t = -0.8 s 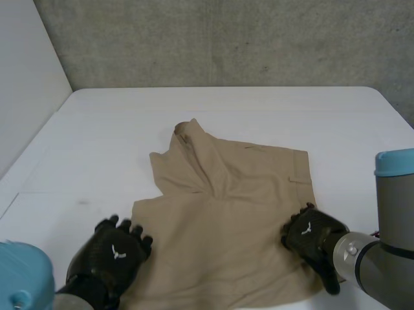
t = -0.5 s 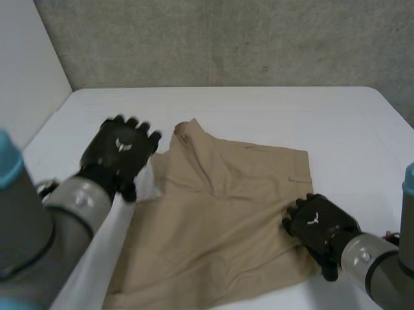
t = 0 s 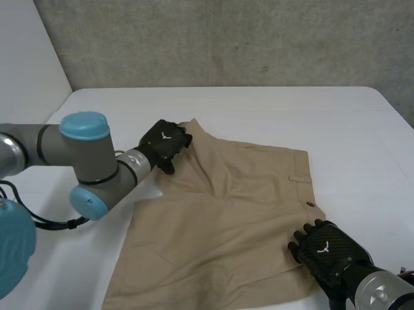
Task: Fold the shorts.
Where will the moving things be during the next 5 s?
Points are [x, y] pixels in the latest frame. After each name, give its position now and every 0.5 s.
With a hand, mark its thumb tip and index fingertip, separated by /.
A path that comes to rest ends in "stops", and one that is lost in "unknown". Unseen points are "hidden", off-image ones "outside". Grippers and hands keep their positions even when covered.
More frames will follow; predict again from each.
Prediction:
khaki shorts: [217, 225] [215, 224] [210, 222] [210, 222] [210, 212] [218, 187] [225, 161] [227, 156] [227, 156] [230, 159] [237, 162]
left robot hand: [171, 171]/[190, 138] [163, 169]/[180, 143] [144, 165]/[155, 141] [129, 180]/[149, 136] [134, 289]/[154, 261] [125, 213]/[141, 182] [116, 138]/[129, 103] [121, 143]/[133, 109] [129, 168]/[142, 135] [136, 187]/[148, 157] [144, 164]/[151, 141]
right robot hand: [338, 309]/[292, 247] [336, 309]/[293, 245] [331, 303]/[290, 240] [320, 274]/[292, 229] [319, 251]/[296, 214] [325, 195]/[303, 162] [331, 138]/[310, 110] [323, 149]/[303, 123] [313, 178]/[293, 151] [303, 211]/[284, 181] [301, 229]/[285, 196]

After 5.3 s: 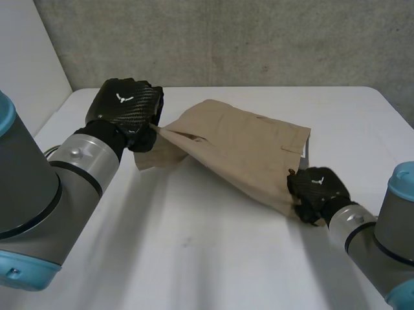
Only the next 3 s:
khaki shorts: [237, 154] [238, 155] [234, 153] [230, 150] [226, 164] [224, 204] [223, 227]
left robot hand: [153, 134]/[157, 118] [119, 149]/[122, 132] [128, 166]/[134, 146] [137, 184]/[147, 160] [150, 189]/[164, 160] [167, 177]/[187, 142] [178, 170]/[202, 130]
right robot hand: [299, 212]/[291, 187] [348, 123]/[333, 99] [327, 150]/[311, 126] [306, 177]/[288, 152] [301, 212]/[278, 185] [319, 262]/[288, 230] [330, 291]/[294, 257]

